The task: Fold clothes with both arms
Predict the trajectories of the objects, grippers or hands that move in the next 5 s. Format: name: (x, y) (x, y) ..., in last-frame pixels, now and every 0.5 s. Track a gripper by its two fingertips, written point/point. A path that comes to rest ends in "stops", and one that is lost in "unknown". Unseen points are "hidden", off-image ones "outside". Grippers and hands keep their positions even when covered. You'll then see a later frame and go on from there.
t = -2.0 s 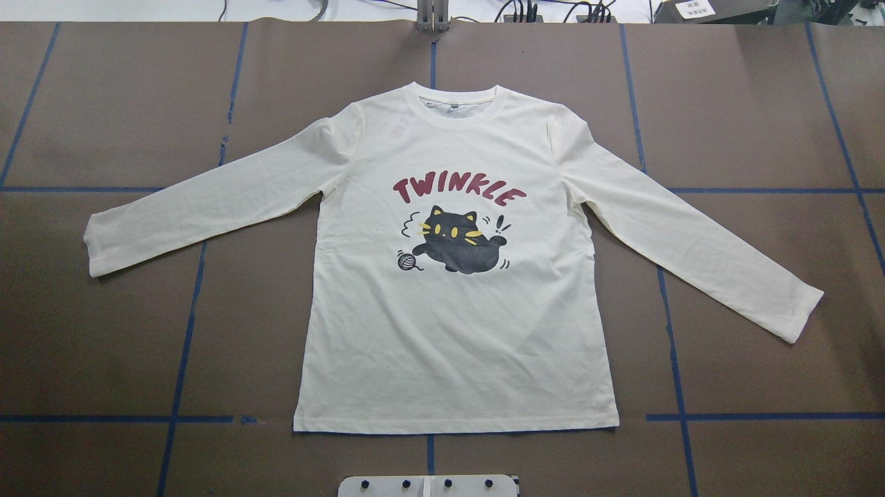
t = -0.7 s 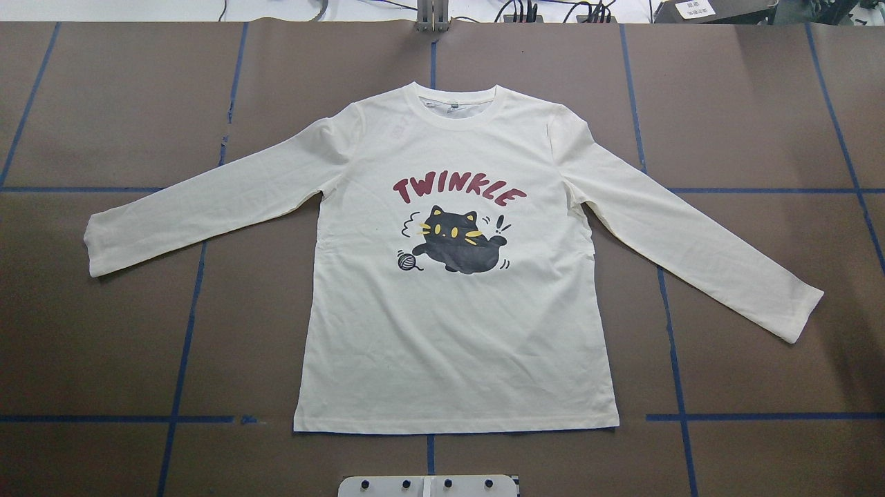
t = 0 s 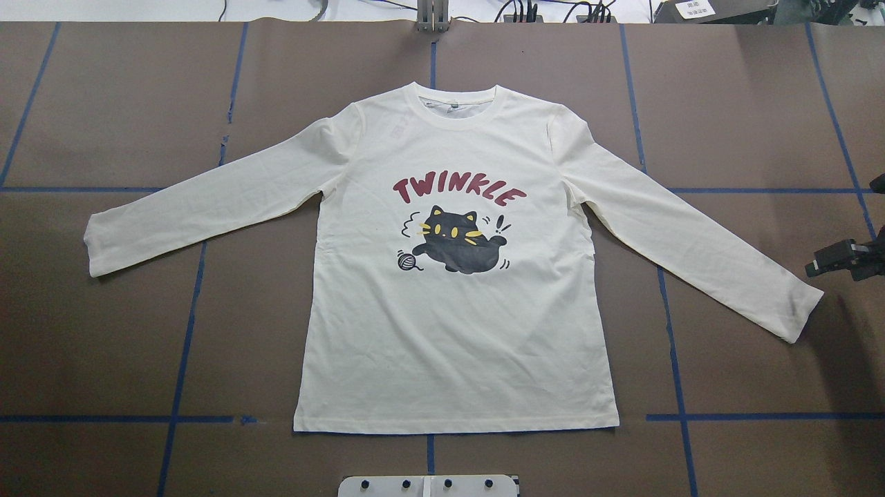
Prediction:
white long-sleeve shirt: (455, 262) (455, 262) (455, 262) (452, 262) (438, 261) (422, 260) stops
robot's left gripper: outside outside outside outside outside outside outside outside outside (49, 221)/(95, 223) (90, 218)/(128, 219)
robot's right gripper: (811, 273)/(853, 276) (793, 280)/(833, 285) (800, 290)/(820, 293) (798, 290)/(798, 291) (658, 221)/(659, 221) (441, 163)/(442, 164) (328, 192)/(329, 192) (287, 207)/(294, 208) (270, 192)/(321, 201) (439, 165)/(492, 182) (551, 166)/(602, 181)

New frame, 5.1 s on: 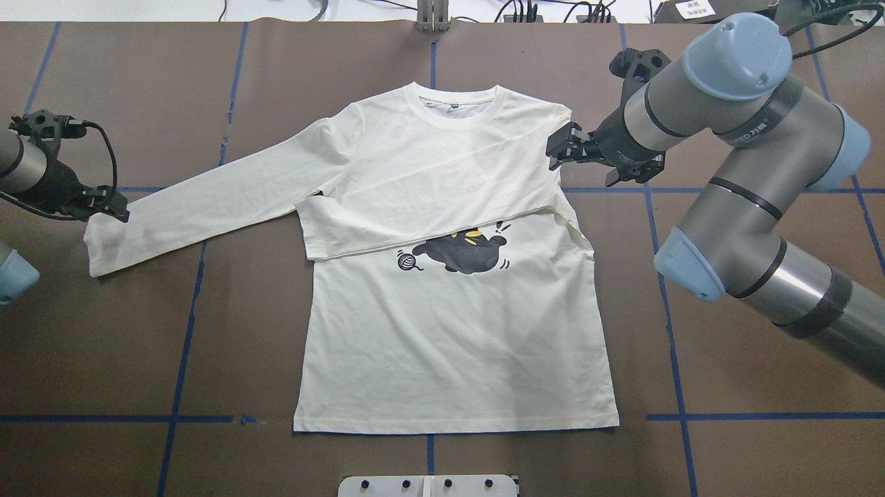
white long-sleeve shirt: (418, 261) (418, 261) (418, 261) (423, 261) (444, 262) (453, 264) stops
robot's left gripper: (90, 218)/(128, 219) (80, 227)/(114, 230) (96, 228)/(105, 229) (140, 195)/(141, 195) (348, 196)/(349, 195) (518, 173)/(519, 172) (574, 195)/(575, 195) (576, 192)/(597, 186) (471, 168)/(517, 152) (338, 165)/(378, 157) (309, 166)/(344, 158)
robot's right gripper: (553, 166)/(604, 181) (557, 170)/(608, 184) (557, 171)/(608, 185) (562, 169)/(613, 184) (659, 160)/(712, 175) (806, 154)/(865, 154) (854, 165)/outside (817, 183)/(871, 184) (698, 228)/(746, 239) (588, 313)/(633, 332) (576, 367)/(621, 391)

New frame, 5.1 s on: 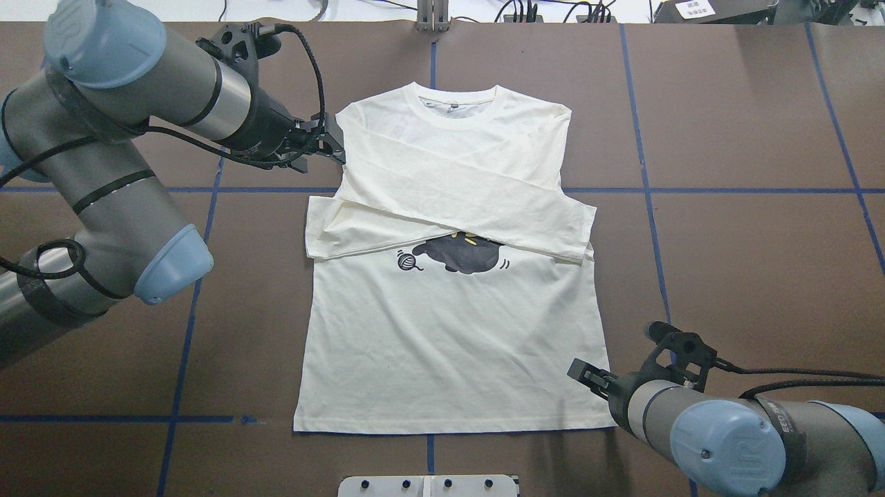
robot's left gripper: (308, 166)/(343, 158) (308, 165)/(344, 156) (309, 166)/(345, 157) (309, 167)/(344, 157) (308, 166)/(344, 157) (299, 210)/(336, 199) (265, 343)/(311, 329) (272, 408)/(313, 395) (285, 429)/(319, 419) (287, 430)/(320, 419) (297, 427)/(312, 422)
robot's right gripper: (578, 370)/(623, 394) (589, 390)/(629, 414) (600, 408)/(632, 426) (602, 415)/(631, 431) (613, 426)/(613, 426) (610, 421)/(610, 421) (610, 414)/(610, 414) stops

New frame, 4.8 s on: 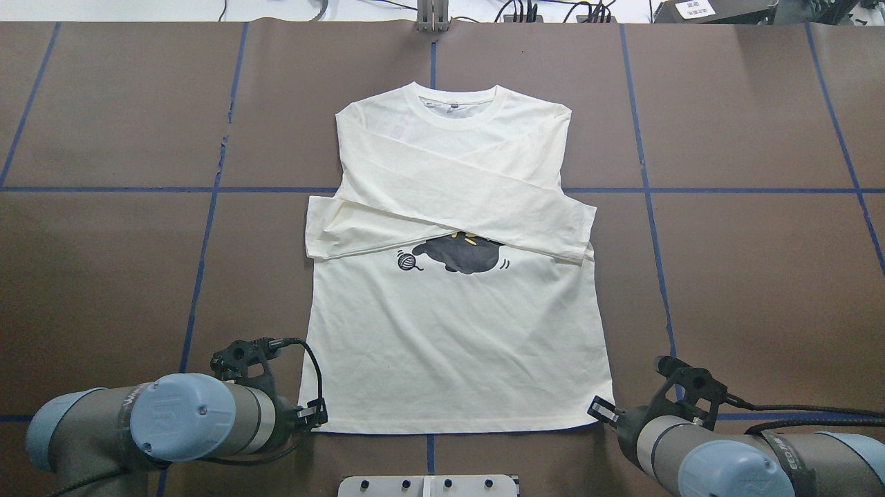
white long-sleeve shirt: (455, 266) (455, 266) (459, 277) (457, 277) (456, 229) (454, 201) (452, 188) stops
robot's left gripper: (288, 429)/(319, 420) (304, 425)/(305, 425) (297, 426)/(297, 426) (295, 407)/(295, 407) (320, 251)/(320, 251) (303, 163)/(304, 163) (317, 133)/(318, 133) (321, 127)/(321, 126) (322, 125)/(334, 119) (315, 132)/(341, 116) (312, 134)/(339, 118)
robot's right gripper: (610, 414)/(610, 414) (610, 414)/(610, 414) (623, 434)/(624, 434) (619, 411)/(619, 411) (588, 274)/(589, 274) (592, 160)/(592, 160) (581, 122)/(581, 122) (584, 116)/(584, 116) (570, 122)/(591, 130) (575, 192)/(621, 218) (570, 227)/(609, 252)

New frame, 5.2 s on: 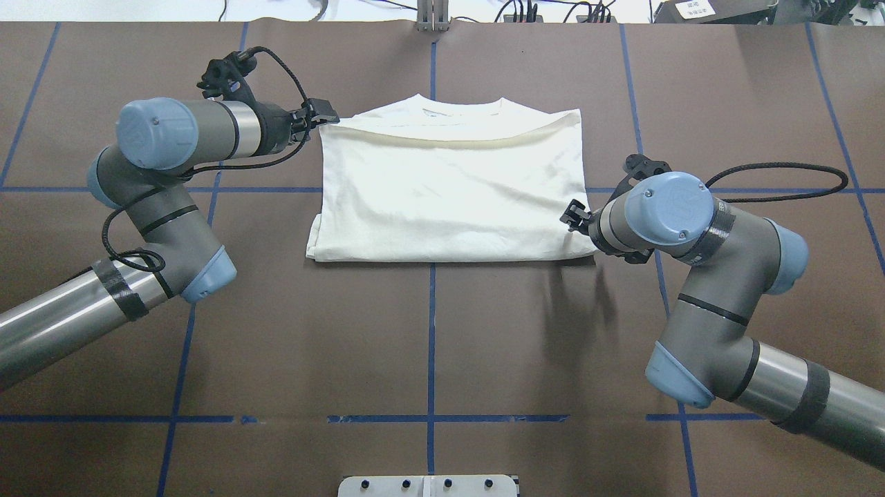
white long-sleeve shirt: (452, 185) (452, 185) (482, 231) (516, 284) (526, 309) (533, 331) (538, 345) (538, 345) (525, 338) (494, 309) (462, 260)
robot's left gripper: (311, 134)/(338, 118) (309, 134)/(336, 118) (309, 134)/(336, 118) (312, 132)/(339, 116) (340, 163)/(365, 140) (353, 261)/(382, 239) (361, 293)/(386, 276) (375, 291)/(388, 282) (374, 288)/(375, 288) (344, 208)/(344, 208) (374, 117)/(374, 117)
robot's right gripper: (573, 228)/(609, 249) (585, 235)/(609, 249) (599, 251)/(600, 251) (611, 390)/(612, 390) (601, 476)/(619, 482) (606, 316)/(660, 349) (618, 264)/(669, 300) (620, 261)/(671, 297) (622, 258)/(672, 294) (618, 256)/(668, 292) (586, 245)/(635, 280)

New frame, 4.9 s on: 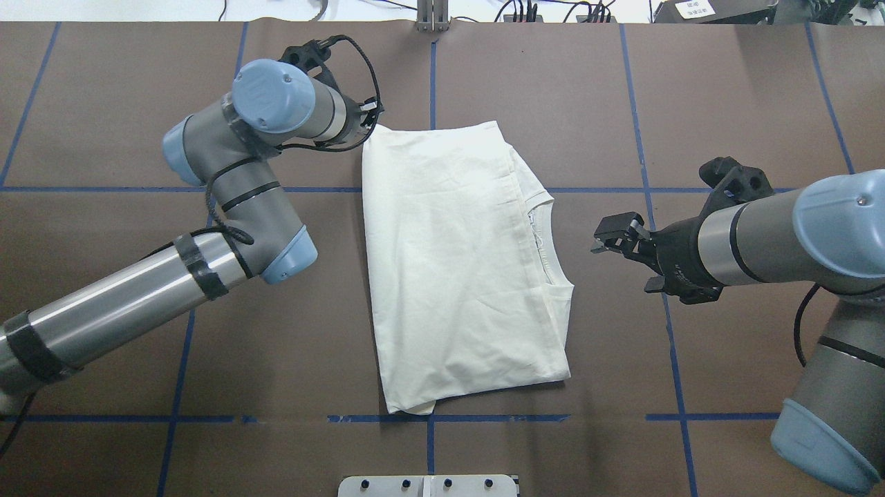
white long-sleeve shirt: (465, 264) (453, 246) stops
robot's left gripper: (367, 128)/(368, 127) (381, 110)/(393, 104) (344, 135)/(378, 117) (341, 137)/(374, 119) (341, 138)/(374, 120) (341, 139)/(375, 121) (342, 139)/(375, 120) (341, 143)/(374, 123) (342, 255)/(372, 233) (347, 348)/(379, 329) (355, 376)/(381, 359)
robot's right gripper: (594, 248)/(643, 283) (534, 255)/(583, 287) (499, 306)/(543, 329) (498, 332)/(539, 351) (502, 339)/(538, 358) (511, 342)/(538, 357) (523, 347)/(528, 350) stops

